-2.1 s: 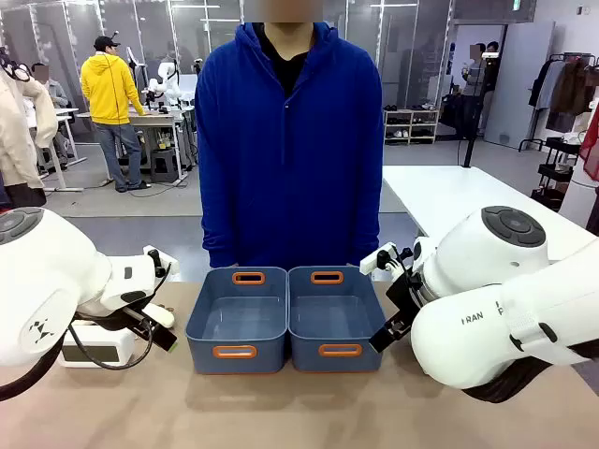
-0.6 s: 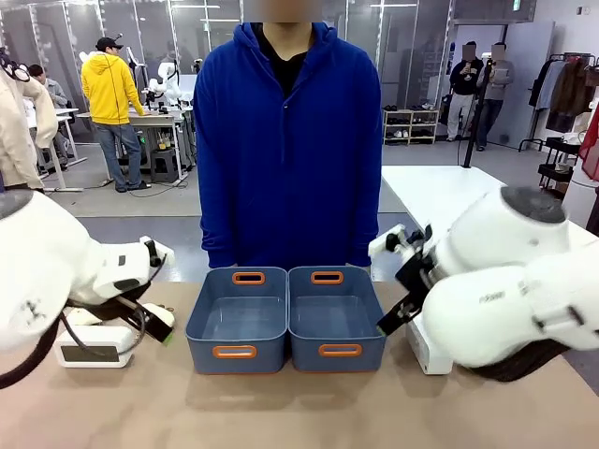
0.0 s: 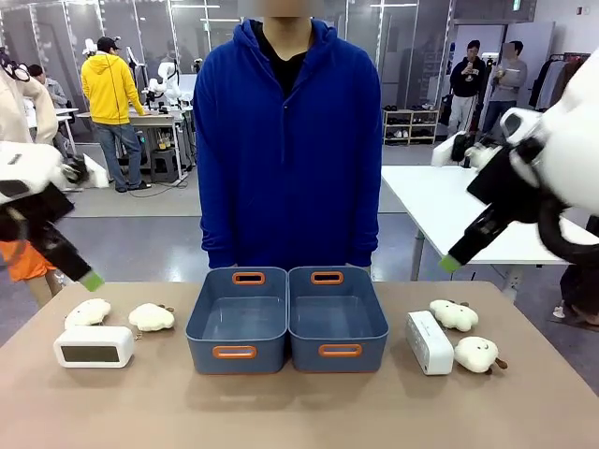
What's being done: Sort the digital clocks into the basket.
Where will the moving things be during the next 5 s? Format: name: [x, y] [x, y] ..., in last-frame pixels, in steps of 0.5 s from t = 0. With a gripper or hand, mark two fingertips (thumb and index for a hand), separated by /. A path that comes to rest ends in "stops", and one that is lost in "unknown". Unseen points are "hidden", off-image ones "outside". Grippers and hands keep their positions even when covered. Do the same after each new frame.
white cloud plush toy: [152, 317] [152, 317] [152, 317] [152, 317] [152, 317] [153, 319] [153, 309] [189, 308] [248, 318] stops
hand on the left: outside outside outside [230, 282]/[222, 292] [203, 266]/[196, 278] [179, 294]/[166, 309] [171, 300]/[159, 318] [202, 295]/[196, 316] [260, 301]/[258, 327] [266, 305]/[261, 324] [193, 252]/[186, 259]
hand on the right: outside outside outside outside outside [351, 283]/[359, 292] [355, 280]/[363, 290] [362, 278]/[370, 287] [369, 278]/[376, 286] [372, 275]/[378, 282] [359, 271]/[370, 280]
robot's left gripper: [98, 289]/[77, 264] [55, 262]/[39, 227] [60, 266]/[44, 231] stops
robot's right gripper: [473, 241]/[446, 266] [508, 218]/[481, 247] [505, 220]/[480, 249] [505, 220]/[480, 249] [505, 220]/[480, 249] [505, 220]/[480, 249] [505, 219]/[480, 249] [505, 219]/[480, 249] [505, 219]/[480, 249] [505, 219]/[480, 249] [505, 228]/[478, 255]

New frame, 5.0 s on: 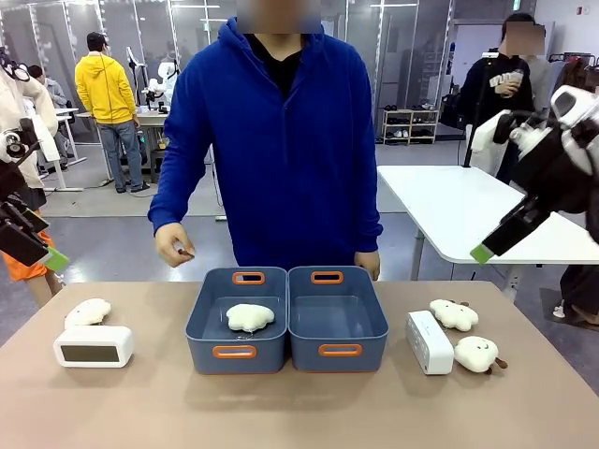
white digital clock: [430, 342] [430, 342] [430, 342] [430, 342] [430, 339] [412, 310] [372, 284] [346, 283] [376, 255] [421, 224] [412, 239]
white cloud plush toy: [454, 314] [454, 314] [454, 314] [454, 314] [454, 314] [453, 315] [451, 315] hidden hidden [244, 289] [242, 307]
hand on the left: [193, 252]/[186, 259] [226, 271]/[218, 279] [264, 274]/[256, 283] [270, 276]/[261, 285] [268, 276]/[260, 285] [264, 275]/[257, 284] [262, 273]/[255, 283] [262, 273]/[255, 283] [256, 270]/[248, 279] [246, 265]/[237, 274] [240, 264]/[232, 272]
hand on the right: [359, 271]/[370, 280] [360, 276]/[370, 284] [368, 279]/[376, 286] [375, 278]/[383, 284] [377, 266]/[385, 275] [404, 291]/[421, 303] [433, 318]/[453, 332] outside outside [225, 288]/[232, 300] [244, 278]/[239, 297]
robot's right gripper: [505, 228]/[478, 255] [490, 297]/[449, 307] [459, 321]/[417, 321] [443, 344]/[422, 343] [436, 344]/[423, 344] [426, 308]/[403, 309] [383, 286]/[361, 293] [348, 282]/[328, 291] [401, 238]/[378, 245] [432, 226]/[410, 231] [424, 240]/[402, 246]

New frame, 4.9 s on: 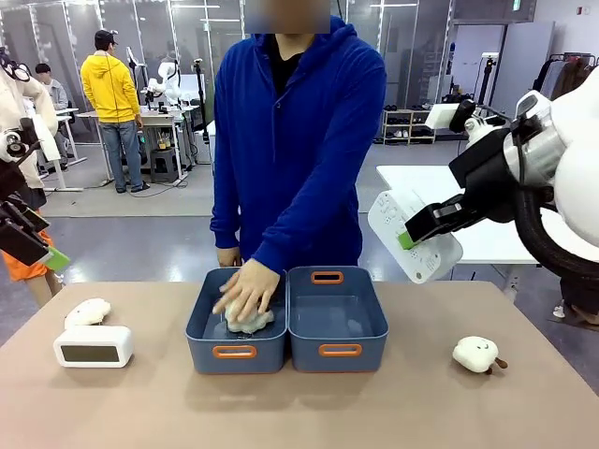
white digital clock: [415, 235] [402, 257] [347, 289] [338, 304] [326, 329] stops
hand on the left: [240, 264]/[232, 272] outside outside outside outside outside outside [257, 268]/[250, 277] [252, 266]/[244, 276] [197, 270]/[187, 279] [109, 270]/[90, 281]
hand on the right: [222, 290]/[214, 311] [330, 230]/[337, 239] outside outside outside outside outside outside [370, 279]/[378, 287] [358, 283]/[365, 292] outside
robot's right gripper: [426, 237]/[404, 242] [413, 259]/[392, 265] [360, 287]/[342, 295] [348, 301]/[330, 310] [358, 299]/[330, 312] [360, 296]/[329, 311] [360, 297]/[329, 312] [349, 292]/[317, 301] [441, 267]/[413, 255] [527, 255]/[497, 243] [515, 255]/[482, 249]

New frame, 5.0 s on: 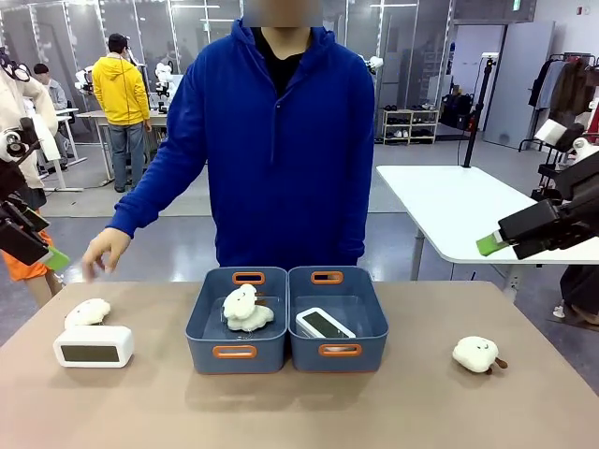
white digital clock: [94, 347] [94, 347] [94, 347] [94, 347] [94, 347] [94, 347] [94, 347] [94, 347] [94, 347] [92, 346] [106, 310]
white cloud plush toy: [87, 314] [95, 314] [151, 287] [222, 291] [264, 301] [273, 311] stops
hand on the left: [109, 270]/[90, 281] [133, 304]/[113, 317] [168, 279]/[150, 278] [234, 279]/[210, 291] [263, 259]/[248, 271] [251, 239]/[247, 249] [235, 272]/[226, 282] outside outside [257, 278]/[250, 287] [262, 269]/[255, 279]
hand on the right: outside outside outside [369, 274]/[376, 282] [373, 275]/[381, 282] [369, 273]/[376, 280] [355, 263]/[363, 272] [358, 259]/[366, 268] [358, 261]/[366, 270] [364, 269]/[373, 280] [388, 271]/[395, 276]
robot's left gripper: [60, 265]/[45, 230] [60, 265]/[45, 230] [60, 265]/[44, 230] [46, 273]/[32, 238] [3, 325]/[28, 288] [37, 328]/[61, 299] [50, 334]/[71, 305] [76, 354]/[94, 324] [89, 363]/[100, 344] [90, 359]/[99, 343] [108, 322]/[115, 306]

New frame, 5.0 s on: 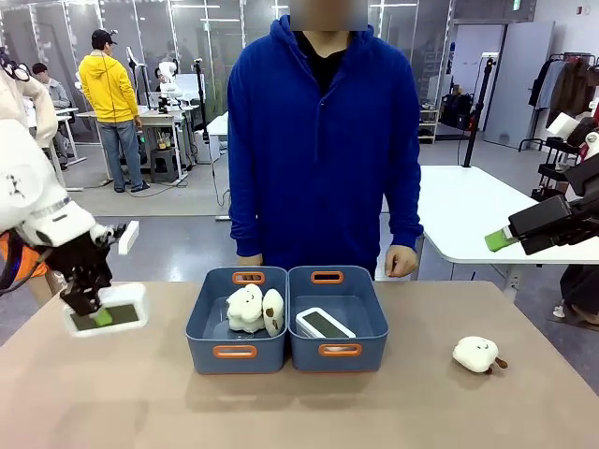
white digital clock: [106, 310] [230, 261] [301, 264] [308, 278] [320, 288] [336, 295] [352, 302] [358, 305] stops
white cloud plush toy: [477, 355] [477, 355] [474, 355] [449, 320] [400, 304] [336, 301] [272, 299] [247, 294] [248, 289] stops
hand on the left: [262, 269]/[255, 279] outside [268, 260]/[260, 268] [270, 261]/[263, 270] [264, 262]/[257, 271] [252, 263]/[245, 273] [241, 265]/[233, 274] [234, 271]/[227, 280] [232, 279]/[225, 287] outside outside
hand on the right: [388, 271]/[395, 276] [446, 298]/[465, 310] [448, 340]/[478, 357] [434, 310]/[456, 329] [388, 298]/[407, 318] [321, 299]/[340, 318] [254, 300]/[272, 317] [251, 263]/[268, 279] [291, 201]/[305, 214] [373, 244]/[383, 248] outside
robot's left gripper: [108, 322]/[115, 306] [227, 275]/[229, 261] [304, 274]/[300, 264] [321, 284]/[311, 276] [319, 282]/[304, 275] [266, 262]/[250, 254] [108, 218]/[100, 226] outside stops

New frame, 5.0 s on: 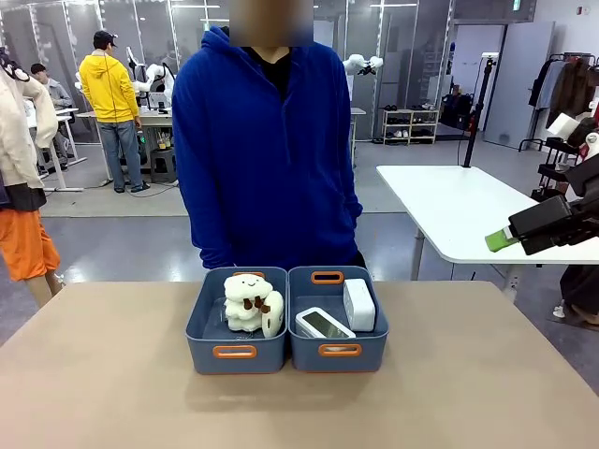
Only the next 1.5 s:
hand on the right: outside [360, 261]/[366, 269] [364, 271]/[372, 280] [363, 272]/[372, 280]

